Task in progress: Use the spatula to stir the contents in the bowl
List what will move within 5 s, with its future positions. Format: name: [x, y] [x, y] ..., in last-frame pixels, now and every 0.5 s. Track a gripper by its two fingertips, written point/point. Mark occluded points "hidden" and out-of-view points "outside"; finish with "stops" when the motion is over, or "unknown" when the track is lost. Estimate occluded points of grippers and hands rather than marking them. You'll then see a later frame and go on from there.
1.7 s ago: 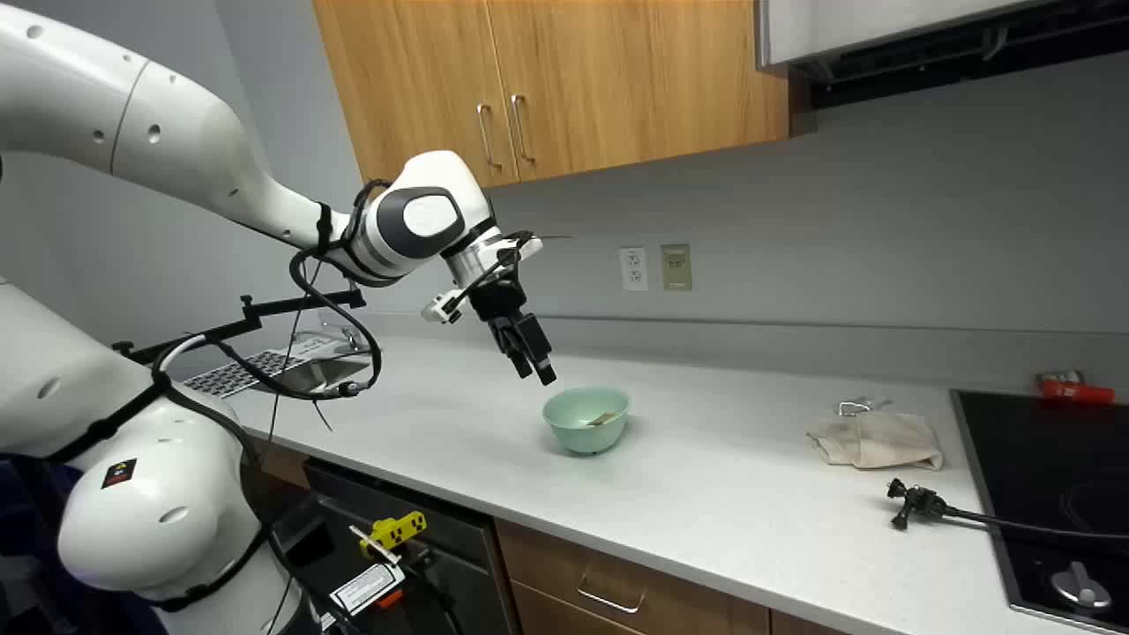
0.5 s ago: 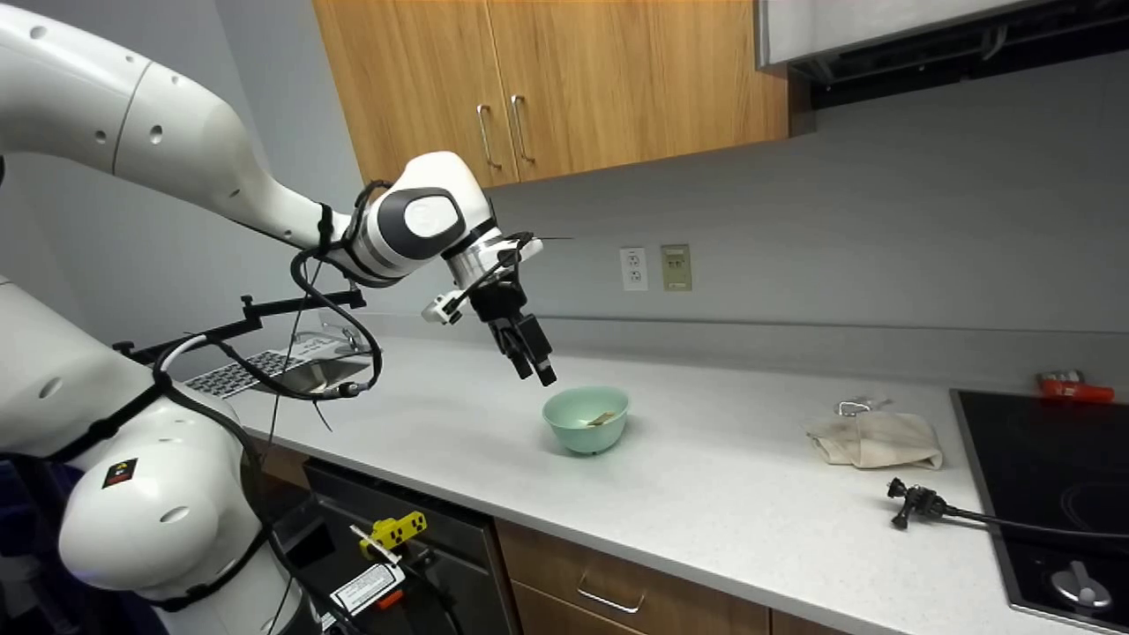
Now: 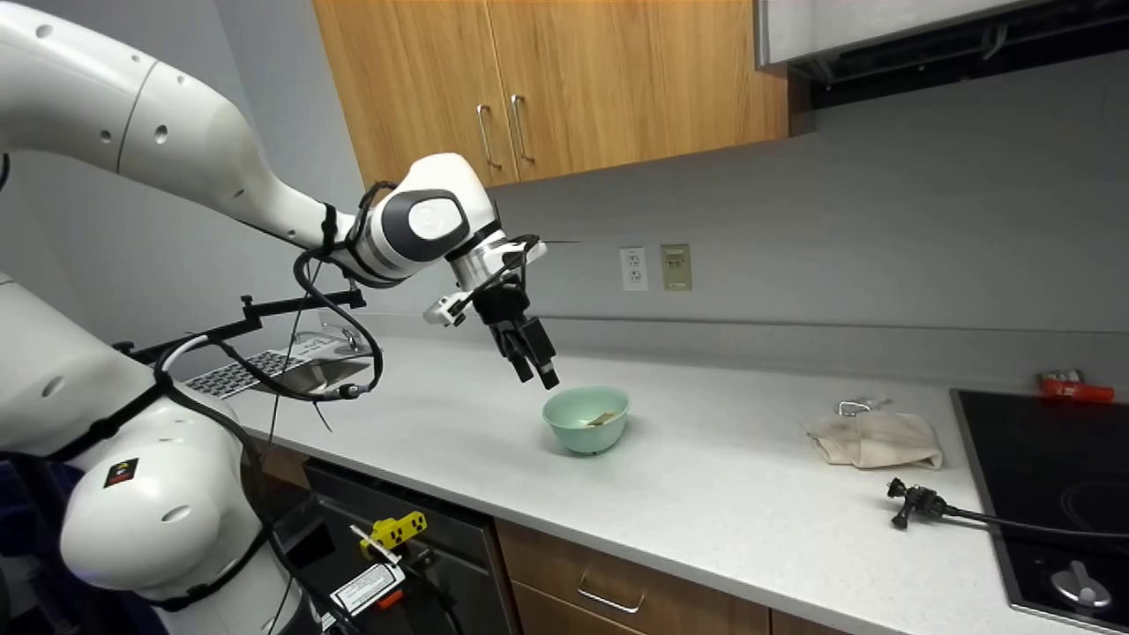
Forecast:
gripper: [553, 385]/[530, 380] [573, 382]/[537, 381] [596, 379]/[547, 386] [600, 382]/[549, 388] [605, 376]/[554, 390] [610, 384]/[561, 402] [624, 387]/[577, 410] [651, 388]/[605, 416] [648, 397]/[599, 424] [637, 403]/[593, 425] [632, 418]/[599, 434]

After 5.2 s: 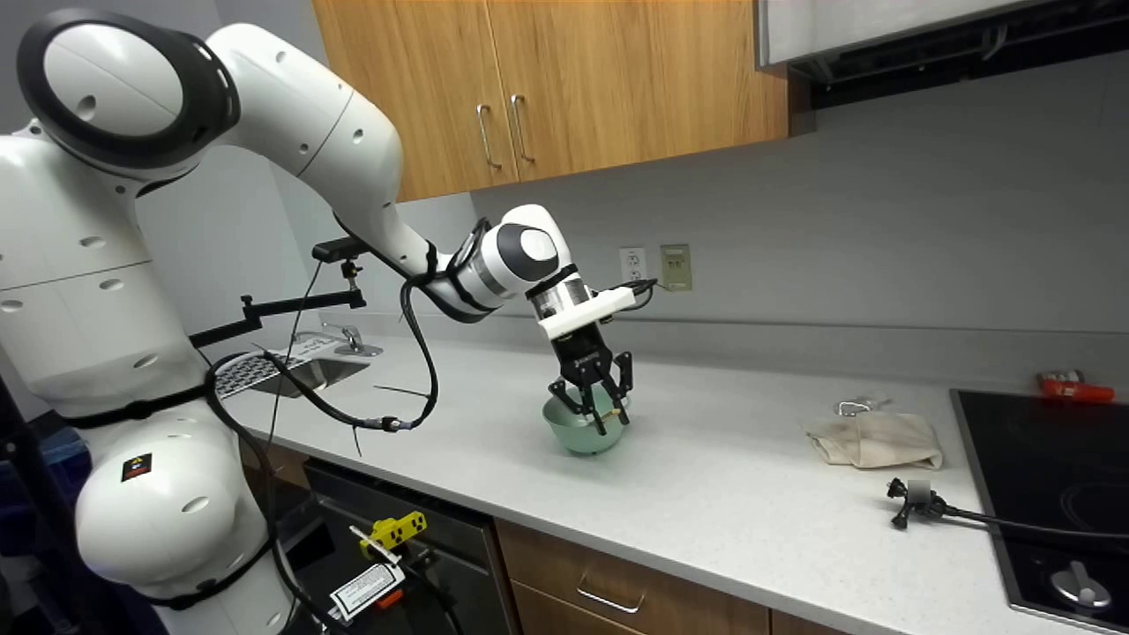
wooden spatula: [602, 420] [599, 416] [603, 397] [603, 395] [602, 394] [603, 396] [607, 401] stops
gripper: [627, 423]/[605, 433] [621, 423]/[612, 428] [632, 391]/[624, 397] [638, 374]/[634, 381] [638, 363]/[635, 371] [640, 387]/[636, 394] [637, 386]/[632, 393] [643, 373]/[639, 381] [649, 368]/[645, 376] [651, 369]/[648, 377] [644, 383]/[640, 390]

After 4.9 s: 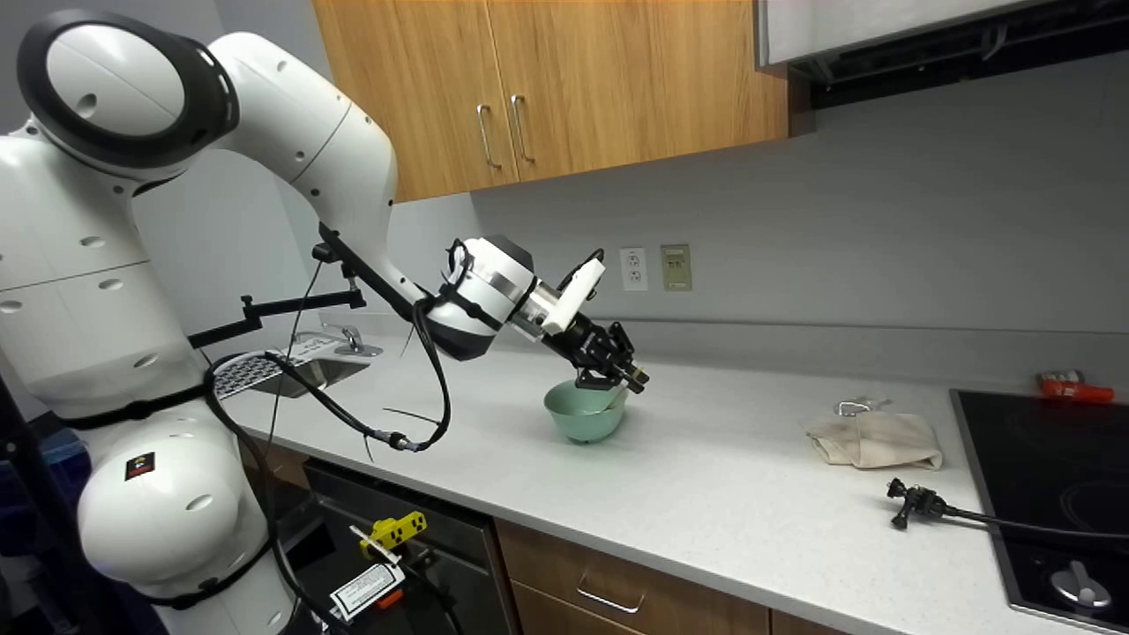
mint green bowl: [586, 411] [583, 410] [579, 410] [577, 409] [577, 409] [581, 406] [573, 409] [563, 407] stops
wooden spatula: [616, 397] [608, 391] [601, 386] [597, 377] [609, 375] [615, 391] [605, 400] [588, 402] [579, 395] [580, 390] [582, 385]
gripper: [645, 381]/[642, 389] [628, 390]/[622, 397] [619, 384]/[613, 390] [627, 363]/[622, 370] [643, 356]/[638, 364] [649, 371]/[645, 378] [633, 383]/[628, 390] [608, 394]/[602, 400] [604, 389]/[597, 396] [605, 381]/[598, 387] [610, 365]/[604, 371]

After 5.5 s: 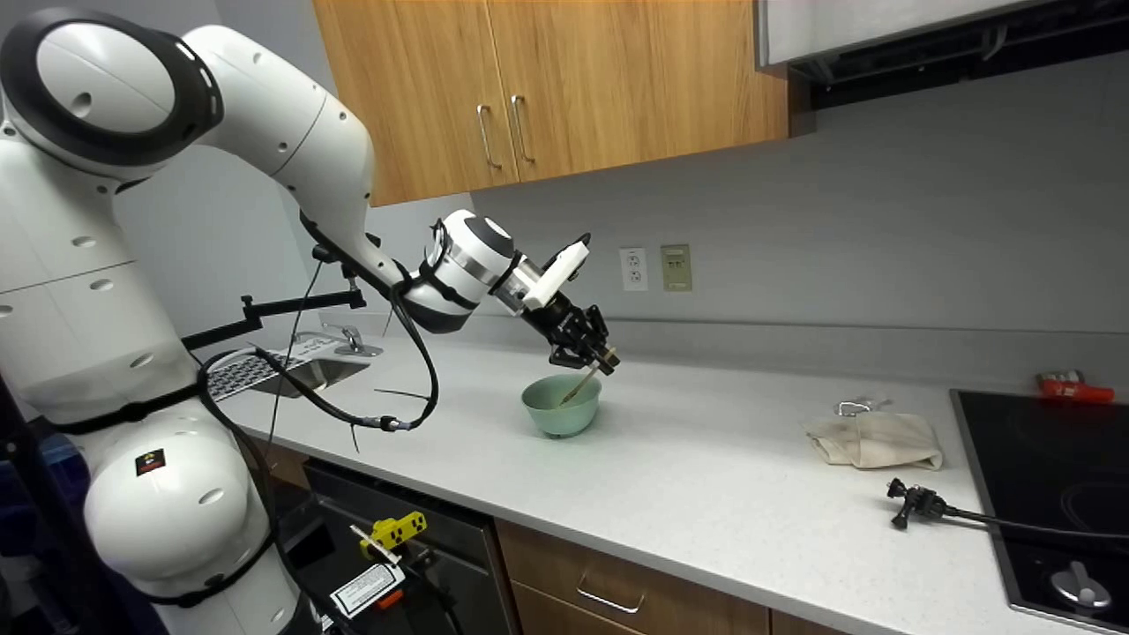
gripper: [616, 364]/[612, 370] [614, 368]/[609, 375] [608, 375]/[603, 381] [610, 363]/[605, 370] [619, 362]/[615, 369] [624, 362]/[621, 370] [623, 365]/[620, 372] [617, 380]/[612, 386] [602, 394]/[596, 400] [598, 387]/[592, 392] [602, 378]/[596, 384]

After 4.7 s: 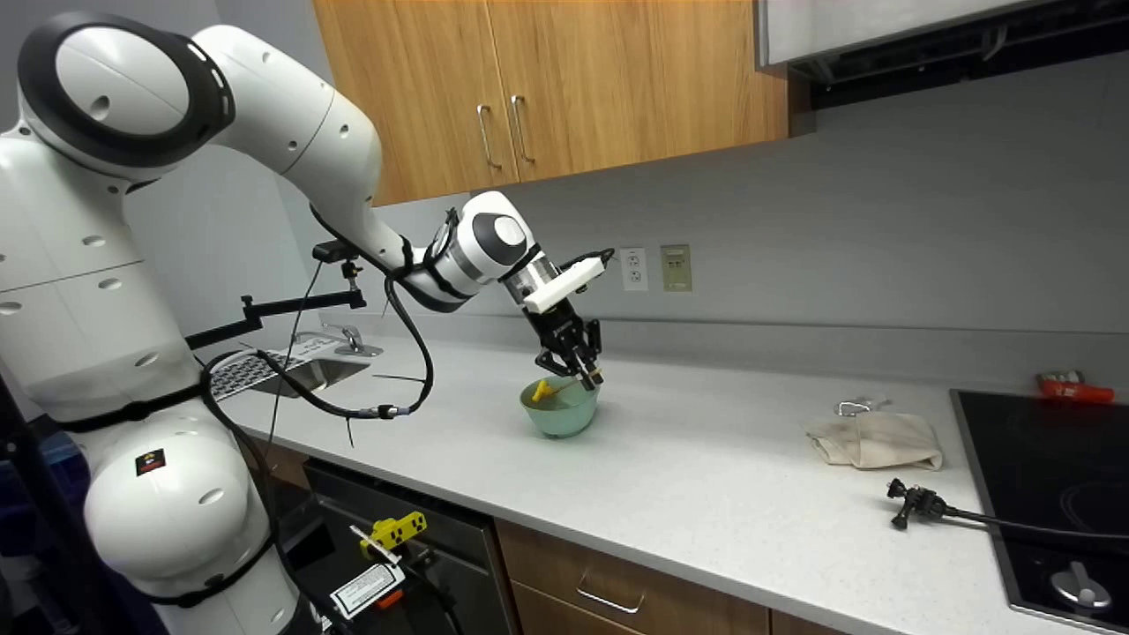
wooden spatula: [566, 386] [578, 374] [591, 368] [594, 370] [593, 376] [597, 379] [595, 388] [584, 393] [581, 391] [585, 385] [592, 378]
gripper: [600, 382]/[593, 388] [611, 368]/[606, 374] [631, 351]/[627, 358] [632, 349]/[630, 356] [627, 352]/[625, 360] [632, 354]/[630, 362] [628, 367]/[626, 374] [617, 379]/[613, 386] [615, 378]/[612, 385] [625, 359]/[622, 366] [634, 353]/[631, 360]

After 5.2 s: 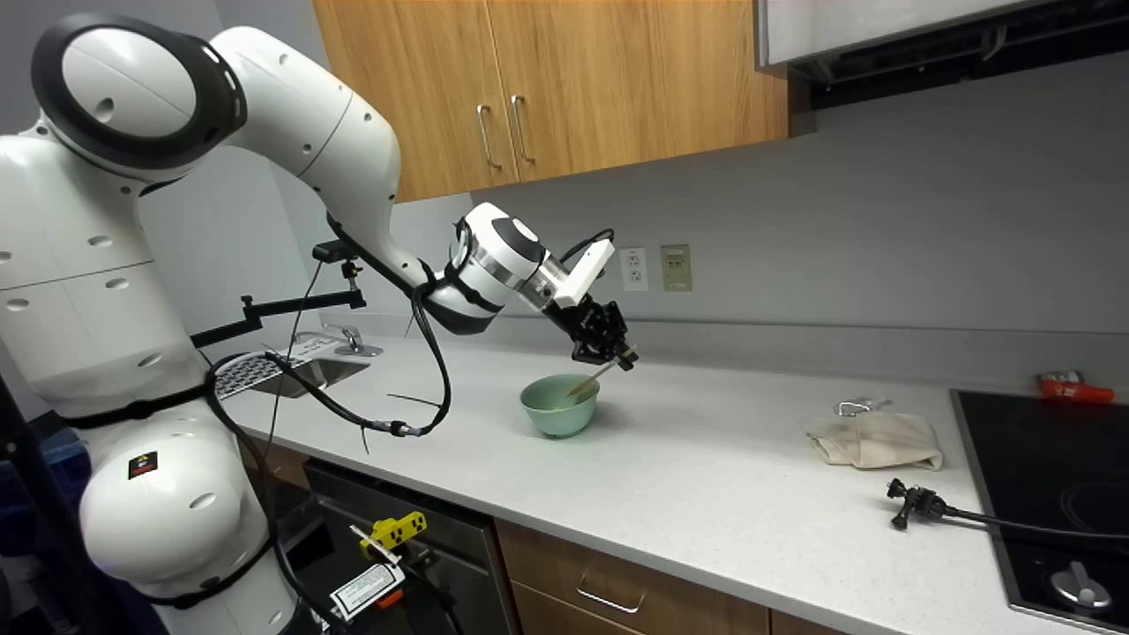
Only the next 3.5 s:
wooden spatula: [595, 376] [590, 387] [584, 398] stops
gripper: [634, 359]/[631, 366] [630, 379]/[625, 386] [621, 386]/[608, 399] [625, 368]/[592, 397] [628, 357]/[587, 385] [638, 337]/[589, 359] [614, 333]/[562, 345] [606, 315]/[555, 318]

